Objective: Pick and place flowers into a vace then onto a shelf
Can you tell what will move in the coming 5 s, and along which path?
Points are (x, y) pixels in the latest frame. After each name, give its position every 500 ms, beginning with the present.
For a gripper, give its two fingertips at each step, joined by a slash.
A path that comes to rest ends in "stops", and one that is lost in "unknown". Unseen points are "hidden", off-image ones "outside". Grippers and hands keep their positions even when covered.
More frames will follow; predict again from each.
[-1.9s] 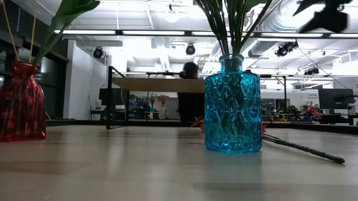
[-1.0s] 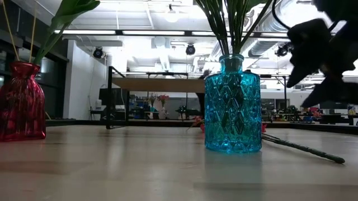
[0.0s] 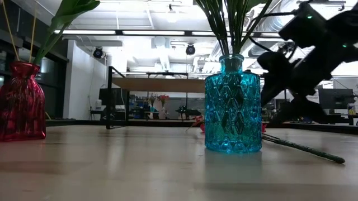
bunch of red flowers with green stems: (258, 138) (258, 138) (258, 138) (266, 133) (291, 128) (305, 118) (311, 108) (315, 113) (320, 121) (321, 127) (321, 127)
robot's right gripper: (254, 109)/(267, 124) (239, 125)/(254, 134) (247, 137)/(259, 141) (263, 143)/(264, 144) (294, 134)/(294, 134) (303, 112)/(303, 112) (314, 98)/(314, 98) (333, 105)/(333, 105) (346, 113)/(346, 113) (354, 112)/outside outside

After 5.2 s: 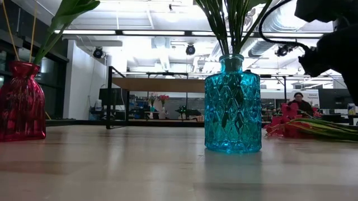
bunch of red flowers with green stems: (321, 127) (320, 127) (319, 127) (317, 123) (311, 111) (306, 99) (291, 71) (282, 4) hidden hidden hidden
robot's right gripper: outside outside outside outside (331, 137)/(332, 137) (320, 113)/(321, 113) (301, 66)/(301, 67) (286, 6)/(286, 6) outside outside outside

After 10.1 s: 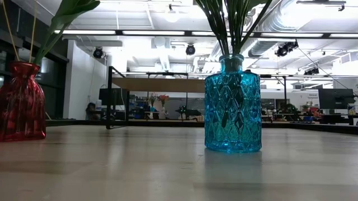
bunch of red flowers with green stems: hidden hidden hidden hidden (20, 6) (25, 17) (21, 23) (17, 29) (18, 32) (21, 35) (23, 36)
red ribbed glass vase: (21, 102) (21, 102) (21, 102) (21, 102) (21, 102) (21, 102) (15, 102) (8, 101) stops
robot's left gripper: outside outside outside outside outside outside outside (49, 29)/(48, 25) (48, 30)/(48, 24) (44, 42)/(42, 26) (8, 59)/(6, 37)

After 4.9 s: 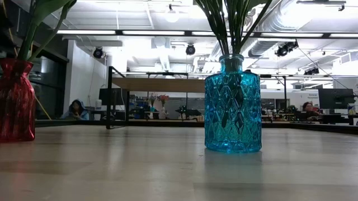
bunch of red flowers with green stems: (23, 36) (23, 36) (23, 36) (25, 36) (43, 34) (44, 34) (56, 31) (55, 26) (54, 21) hidden hidden
red ribbed glass vase: (11, 101) (11, 101) (11, 101) (12, 101) (22, 102) (22, 102) (31, 100) (31, 97) (31, 92) (60, 46) (88, 12)
robot's left gripper: (19, 54)/(18, 34) outside (5, 84)/(6, 79) (15, 91)/(22, 88) (39, 99)/(53, 97) (44, 104)/(59, 99) (60, 105)/(76, 102) (69, 102)/(77, 99) (70, 94)/(77, 91) (73, 55)/(82, 52) (108, 9)/(118, 2)

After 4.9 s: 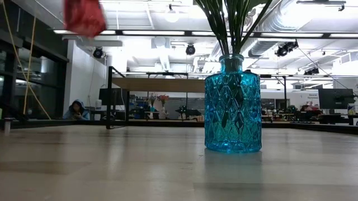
bunch of red flowers with green stems: hidden hidden hidden (161, 11) (159, 16) (156, 21) stops
red ribbed glass vase: (83, 9) (106, 24) (130, 39) (153, 54) (150, 58) (146, 62) stops
robot's left gripper: (102, 13)/(112, 6) (128, 5)/(138, 1) (154, 27)/(163, 24) (155, 52)/(163, 51) (148, 65)/(157, 65) (145, 68)/(156, 69) (143, 70)/(157, 71) (141, 70)/(158, 71) (139, 69)/(159, 71) (141, 64)/(162, 67) (142, 60)/(163, 63)

